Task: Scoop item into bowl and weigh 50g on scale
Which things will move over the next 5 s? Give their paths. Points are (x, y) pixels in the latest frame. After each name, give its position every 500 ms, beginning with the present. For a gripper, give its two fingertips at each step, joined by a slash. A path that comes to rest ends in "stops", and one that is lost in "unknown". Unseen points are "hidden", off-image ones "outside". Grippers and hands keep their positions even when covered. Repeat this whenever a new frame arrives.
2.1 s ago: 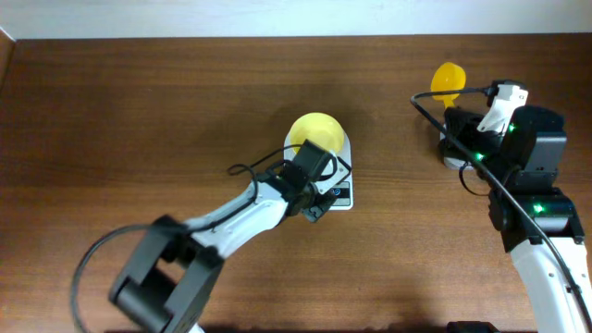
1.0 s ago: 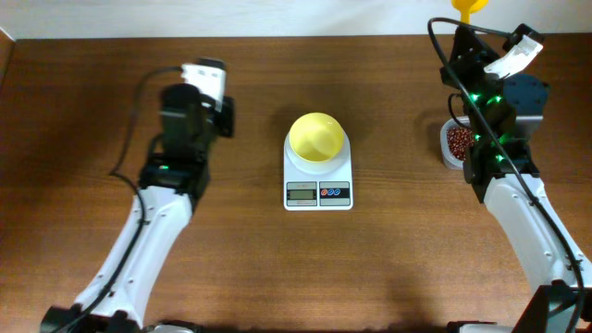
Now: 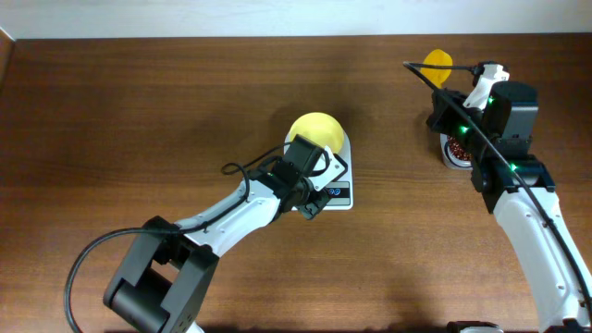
yellow measuring scoop: (438, 72) (438, 72) (437, 73) (437, 74) (438, 69) (428, 66) (400, 75) (380, 81) (383, 88) (394, 88) (398, 88)
robot's left gripper: (322, 193)/(322, 193) (324, 193)/(324, 193) (326, 190)/(326, 190) (328, 191)/(328, 191) (324, 159)/(324, 159) (177, 72)/(177, 72) (165, 67)/(165, 67) (166, 90)/(193, 92) (153, 92)/(205, 94) (176, 109)/(223, 120) (210, 115)/(246, 153)
robot's right gripper: (436, 93)/(436, 93) (436, 93)/(436, 93) (436, 93)/(436, 93) (436, 96)/(436, 96) (436, 92)/(437, 92) (439, 85)/(439, 85) (403, 95)/(403, 95) (393, 102)/(393, 102) (394, 109)/(395, 110) (404, 107)/(404, 107) (406, 107)/(406, 107)

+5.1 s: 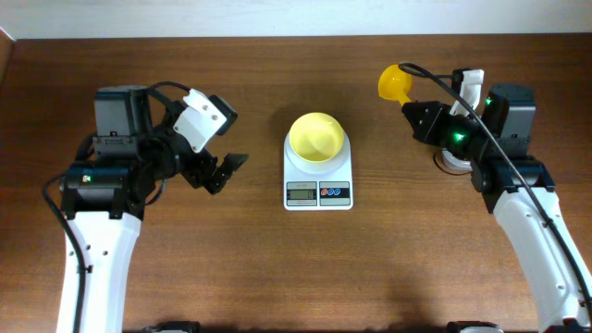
yellow measuring scoop: (398, 88) (397, 89) (396, 94) (396, 97) (424, 117) (451, 137) hidden hidden hidden hidden hidden
robot's left gripper: (211, 119)/(247, 157) (233, 133)/(256, 182) stops
robot's right gripper: (406, 107)/(406, 107) (406, 107)/(406, 107) (404, 112)/(404, 112) (404, 115)/(404, 115) (406, 130)/(406, 130) (455, 150)/(455, 150) (485, 146)/(485, 146) (484, 147)/(484, 147) (494, 146)/(494, 146) (477, 153)/(477, 153) (468, 154)/(468, 154)

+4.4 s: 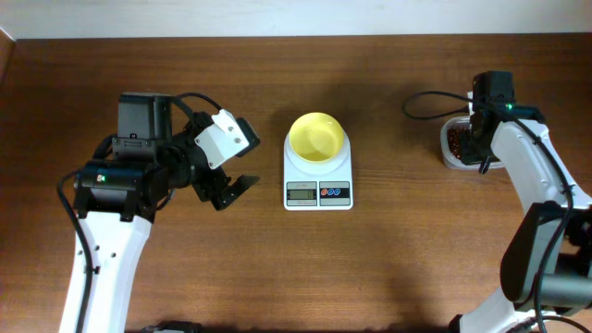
yellow measuring scoop: hidden hidden (481, 147) (480, 147) (482, 146) (489, 146) (490, 145) (492, 145) (491, 141) (487, 130) (449, 118)
robot's right gripper: (484, 153)/(484, 153) (467, 154)/(468, 154) (476, 155)/(476, 155) (474, 156)/(474, 156) (478, 161)/(478, 161) (496, 156)/(497, 156) (493, 157)/(493, 157) (495, 154)/(496, 154) (497, 152)/(497, 153) (494, 144)/(494, 144) (457, 133)/(457, 133)

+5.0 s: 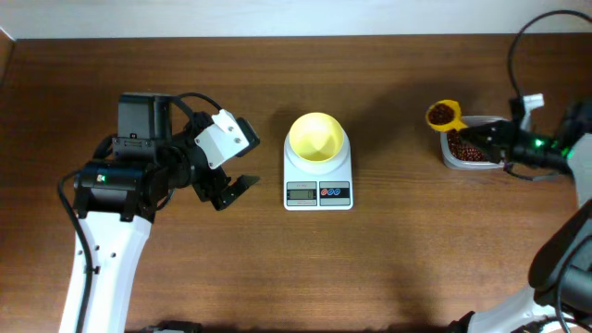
yellow measuring scoop: (449, 118) (388, 121) (342, 124) (334, 125) (328, 127) (328, 126) (328, 126) (328, 127) (332, 129) (334, 124) (333, 123)
robot's right gripper: (457, 133)/(457, 133) (399, 131)/(399, 131) (357, 138)/(357, 138) (346, 140)/(346, 140) (343, 140)/(343, 140) (342, 139)/(342, 139) (335, 145)/(335, 145) (338, 140)/(338, 140) (344, 143)/(344, 143) (345, 136)/(345, 136) (343, 137)/(343, 137)

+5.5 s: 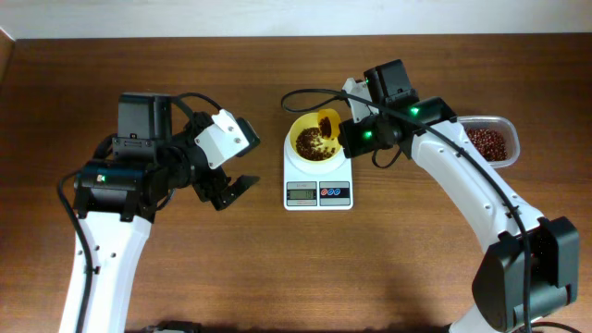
yellow measuring scoop: (330, 126) (331, 126) (331, 126) (322, 131) (324, 126) (326, 121) (327, 117) hidden hidden (474, 145) (481, 144)
robot's right gripper: (340, 140)/(340, 140) (341, 140)/(341, 140) (341, 140)/(342, 140) (333, 145)/(333, 145) (337, 143)/(337, 143) (342, 141)/(342, 141) (342, 117)/(342, 117) (491, 118)/(492, 118) (478, 156)/(478, 156) (469, 155)/(469, 155) (490, 155)/(490, 155)

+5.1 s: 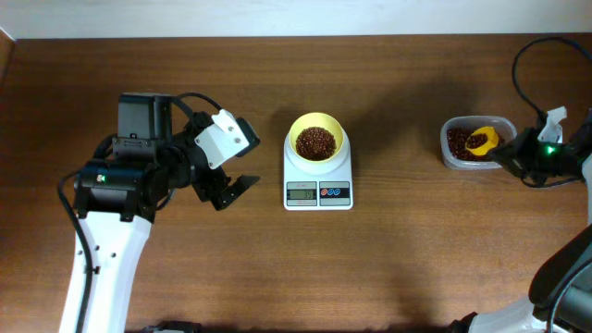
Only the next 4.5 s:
yellow measuring scoop: (483, 143) (467, 115) (373, 111) (323, 122) (327, 117) (329, 120) (332, 126) stops
robot's right gripper: (488, 153)/(488, 153) (475, 130)/(475, 130) (369, 124)/(369, 124) (334, 137)/(334, 137) (340, 131)/(340, 131) (341, 135)/(341, 135) (340, 144)/(340, 144) (340, 145)/(340, 145) (340, 143)/(340, 143) (342, 141)/(342, 141)

